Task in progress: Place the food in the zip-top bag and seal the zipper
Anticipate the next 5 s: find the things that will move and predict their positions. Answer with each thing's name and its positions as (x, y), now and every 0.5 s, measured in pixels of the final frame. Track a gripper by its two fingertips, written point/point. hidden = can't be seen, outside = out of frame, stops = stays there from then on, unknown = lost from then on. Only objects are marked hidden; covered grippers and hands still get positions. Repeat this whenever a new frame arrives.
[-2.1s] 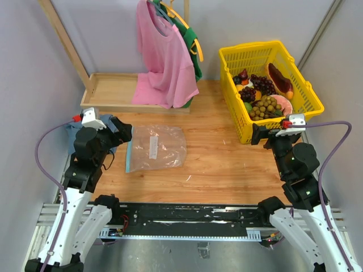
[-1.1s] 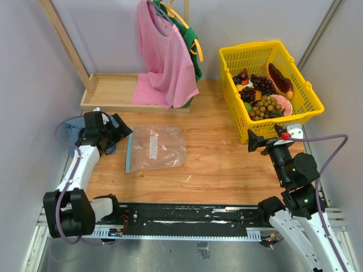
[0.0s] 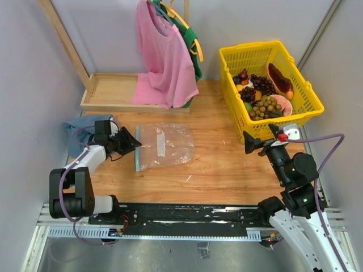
clear zip-top bag: (164, 146) (168, 145) (163, 131) (154, 108) (168, 125) (182, 147) (184, 150) (187, 153) (188, 152) (188, 144) (185, 128)
robot's left gripper: (136, 148)/(141, 144) (143, 150)/(145, 148) (147, 135)/(147, 135) (151, 110)/(151, 110) (168, 132)/(168, 132) (174, 148)/(174, 148) (173, 151)/(173, 151) (176, 150)/(176, 150) (177, 150)/(177, 150) (162, 123)/(175, 134) (158, 128)/(169, 125)
robot's right gripper: (244, 130)/(268, 123) (238, 132)/(261, 123) (227, 132)/(247, 119) (218, 124)/(235, 110) (206, 117)/(221, 102) (191, 126)/(199, 107) (185, 142)/(189, 124) (188, 147)/(191, 132) (191, 140)/(191, 138) (195, 131)/(196, 130) (194, 125)/(195, 125)

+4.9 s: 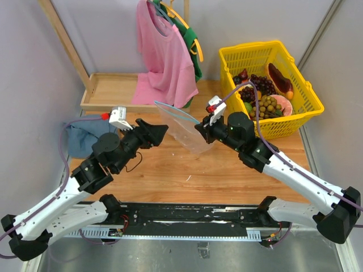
clear zip-top bag: (185, 128) (180, 129) (175, 131) (172, 133) (175, 134) (177, 132) (180, 135) (183, 136) (185, 137) (189, 130) (187, 131)
robot's left gripper: (155, 126)/(167, 125) (164, 127)/(171, 120) (166, 125)/(171, 121) (168, 128)/(170, 125) (168, 127)/(168, 127) (173, 120)/(173, 120) (178, 125)/(178, 125) (179, 127)/(179, 127) (171, 130)/(172, 130) (176, 130)/(187, 128) (177, 129)/(189, 125)
robot's right gripper: (195, 125)/(195, 125) (191, 130)/(192, 130) (188, 133)/(188, 132) (186, 135)/(187, 134) (183, 141)/(187, 136) (180, 134)/(191, 123) (182, 130)/(196, 120) (195, 126)/(198, 124) (205, 125)/(206, 125) (199, 126)/(199, 126) (194, 128)/(194, 128)

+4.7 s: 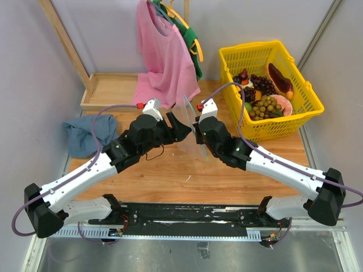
clear zip-top bag: (189, 130) (186, 131) (184, 131) (181, 133) (178, 137) (175, 141) stops
robot's left gripper: (178, 131)/(190, 128) (179, 131)/(189, 128) (181, 135)/(184, 134) (171, 128)/(171, 128) (173, 137)/(173, 137) (176, 136)/(176, 136) stops
robot's right gripper: (196, 127)/(197, 127) (192, 128)/(193, 128) (192, 127)/(193, 127) (208, 122)/(209, 122) (197, 135)/(200, 134) (195, 134)/(205, 130) (225, 105)/(245, 99) (257, 106)/(278, 105) (261, 114)/(279, 115) (254, 117)/(270, 118) (265, 99)/(285, 98)

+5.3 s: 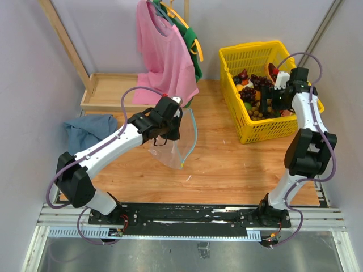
clear zip-top bag: (175, 141) (175, 143) (175, 143) (175, 143) (175, 143) (175, 142) (175, 139) (174, 136) (175, 134) (177, 132) (178, 131)
yellow-brown longan bunch: (263, 110) (262, 110) (261, 109) (261, 111) (261, 111) (261, 111) (262, 105) (269, 93) (251, 88) (215, 96) (194, 105)
robot's left gripper: (179, 136)/(179, 136) (180, 137)/(180, 137) (181, 137)/(181, 137) (181, 137)/(181, 137) (181, 137)/(181, 137) (180, 137)/(180, 137) (179, 135)/(179, 135) (179, 133)/(179, 133) (178, 129)/(178, 129) (180, 126)/(180, 126) (181, 125)/(181, 125)
robot's right gripper: (259, 110)/(277, 108) (263, 116)/(279, 117) (256, 116)/(270, 118) (256, 116)/(268, 118) (258, 114)/(268, 117) (263, 115)/(268, 117) (270, 109)/(270, 109) (282, 93)/(283, 93) (265, 89)/(266, 89) (223, 99)/(223, 99) (200, 108)/(201, 108)

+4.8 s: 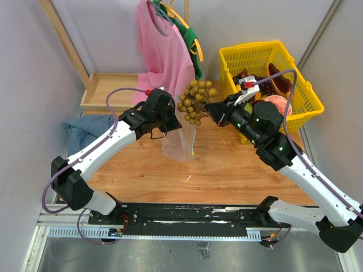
clear zip-top bag: (178, 131) (177, 131) (176, 134) (171, 138) (169, 140) (175, 141) (182, 142) (191, 145) (188, 143) (182, 136) (180, 133)
yellow-brown longan bunch: (196, 101) (191, 111) (191, 118) (183, 123) (181, 126) (177, 134) (179, 141) (190, 160) (187, 159) (178, 151) (174, 148)
robot's left gripper: (181, 125)/(181, 125) (180, 124)/(180, 124) (179, 123)/(179, 123) (180, 125)/(180, 125) (180, 126)/(180, 126) (190, 133)/(190, 133) (188, 133)/(188, 133) (188, 135)/(188, 135) (181, 132)/(181, 132) (175, 124)/(175, 124) (173, 125)/(173, 125)
robot's right gripper: (207, 104)/(207, 104) (198, 115)/(198, 114) (198, 124)/(199, 123) (190, 130)/(191, 130) (191, 134)/(192, 134) (184, 132)/(185, 132) (186, 134)/(186, 133) (188, 137)/(194, 132) (205, 126)/(218, 117) (245, 101)/(266, 95) (257, 106)/(278, 103)

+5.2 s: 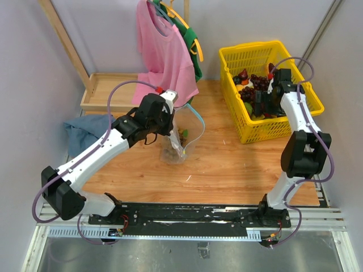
yellow-brown longan bunch: (174, 148) (174, 148) (174, 148) (174, 148) (174, 148) (174, 149) (174, 150) (175, 153) stops
green-orange mango: (257, 119) (257, 119) (260, 118) (264, 113) (258, 103) (230, 97) (192, 113) (184, 122) (179, 128) (177, 128) (176, 129)
robot's right gripper: (257, 116)/(277, 117) (255, 126)/(271, 129) (255, 128)/(267, 131) (259, 116)/(272, 118) (257, 101)/(272, 102) (219, 100)/(233, 96) (185, 119)/(196, 113) (175, 126)/(186, 121) (172, 129)/(185, 123) (185, 122)/(200, 114) (196, 128)/(198, 127)

